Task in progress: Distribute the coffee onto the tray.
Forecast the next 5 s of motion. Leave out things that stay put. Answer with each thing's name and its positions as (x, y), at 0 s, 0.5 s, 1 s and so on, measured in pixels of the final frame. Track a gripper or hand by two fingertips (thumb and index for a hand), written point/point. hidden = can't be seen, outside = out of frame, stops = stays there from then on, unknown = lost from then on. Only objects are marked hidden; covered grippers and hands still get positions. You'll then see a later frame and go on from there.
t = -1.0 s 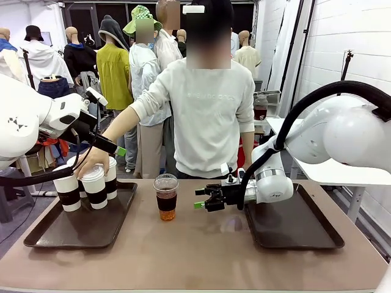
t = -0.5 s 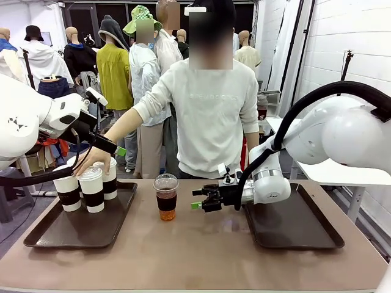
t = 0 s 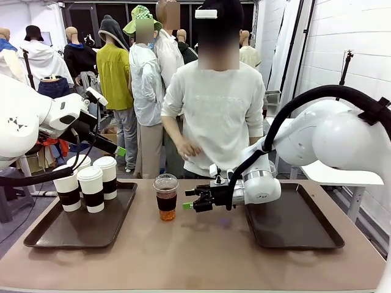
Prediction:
clear plastic cup of iced coffee: (166, 197) (166, 197) (166, 197) (166, 197) (166, 197) (166, 195) (164, 190) (171, 182) (196, 173) (219, 173) (222, 174)
hand on the left: (199, 150)/(196, 155) (178, 178)/(173, 181) (179, 174)/(175, 178) (180, 172)/(177, 176) outside outside outside outside outside outside outside
robot's right gripper: (186, 194)/(184, 205) (181, 192)/(179, 203) (175, 194)/(174, 205) (172, 194)/(171, 205) (165, 195)/(164, 206) (162, 196)/(161, 205) (160, 196)/(160, 203) (162, 180)/(162, 187) (188, 174)/(189, 181) (214, 174)/(215, 182) (214, 176)/(215, 183)

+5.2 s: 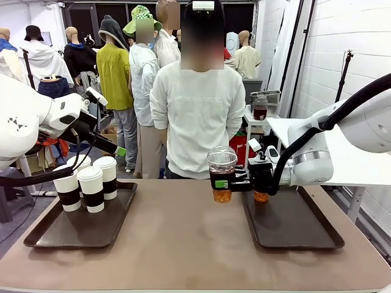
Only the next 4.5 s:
clear plastic cup of iced coffee: (222, 174) (243, 181) (265, 189) (272, 195) (273, 200) (275, 206) (276, 208) stops
robot's right gripper: (215, 176)/(216, 184) (239, 183)/(241, 192) (256, 190)/(258, 199) (265, 199)/(267, 208) (266, 204)/(268, 213) (266, 206)/(268, 215) (267, 208)/(269, 217) (270, 208)/(272, 219) (278, 209)/(280, 220) (286, 211)/(287, 221)

